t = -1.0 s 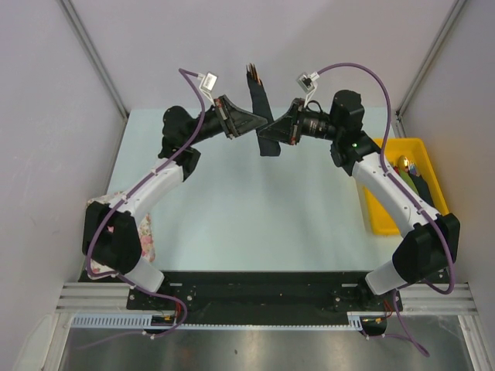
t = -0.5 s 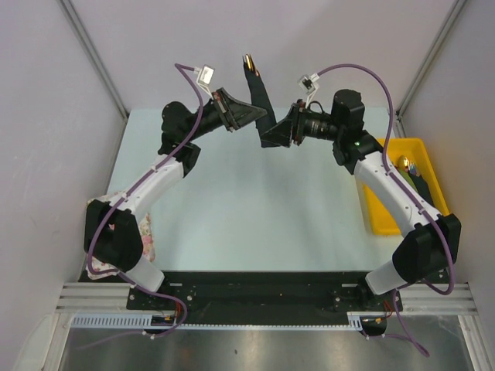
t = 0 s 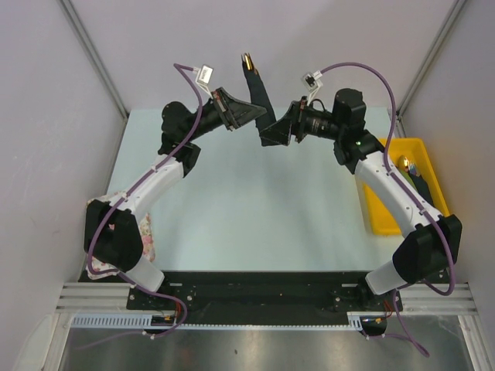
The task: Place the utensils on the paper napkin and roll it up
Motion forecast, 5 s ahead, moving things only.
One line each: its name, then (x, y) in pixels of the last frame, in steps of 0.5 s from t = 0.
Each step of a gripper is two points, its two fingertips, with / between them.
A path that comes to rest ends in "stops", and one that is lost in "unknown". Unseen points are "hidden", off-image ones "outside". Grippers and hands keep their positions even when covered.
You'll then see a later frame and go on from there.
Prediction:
dark napkin roll with utensils: (261, 104) (262, 102) (263, 99) (264, 98) (264, 98) (266, 101) (314, 114) (377, 155) (388, 180) (381, 189) (378, 193)
left gripper: (267, 110)/(265, 113) (267, 107)/(265, 111) (268, 104)/(267, 108) (268, 104)/(267, 107) (268, 104)/(267, 107) (270, 106)/(268, 109) (269, 119)/(273, 125) (269, 132)/(276, 144) (269, 137)/(277, 150) (268, 141)/(276, 153) (269, 143)/(277, 155)
right gripper: (259, 134)/(261, 137) (259, 126)/(261, 130) (261, 128)/(264, 131) (263, 128)/(265, 131) (265, 125)/(268, 129) (270, 127)/(272, 130) (317, 139)/(319, 142) (377, 174)/(380, 177) (389, 196)/(392, 199) (382, 203)/(384, 206) (378, 204)/(381, 208)

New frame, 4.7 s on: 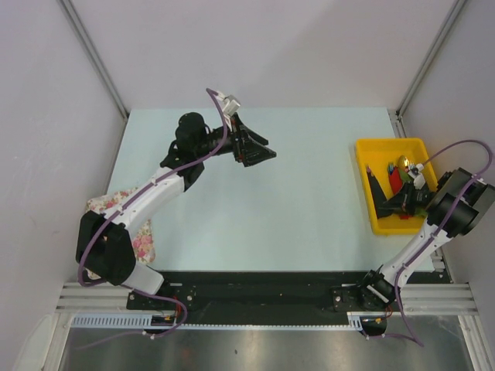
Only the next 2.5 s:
left gripper: (268, 142)/(276, 155) (269, 144)/(277, 155) (268, 145)/(277, 156) (264, 144)/(269, 152) (249, 144)/(246, 145) (214, 156)/(206, 154)
right gripper: (379, 205)/(381, 208) (378, 204)/(381, 209) (378, 202)/(384, 210) (378, 193)/(391, 201) (358, 172)/(375, 175) (304, 161)/(320, 164)

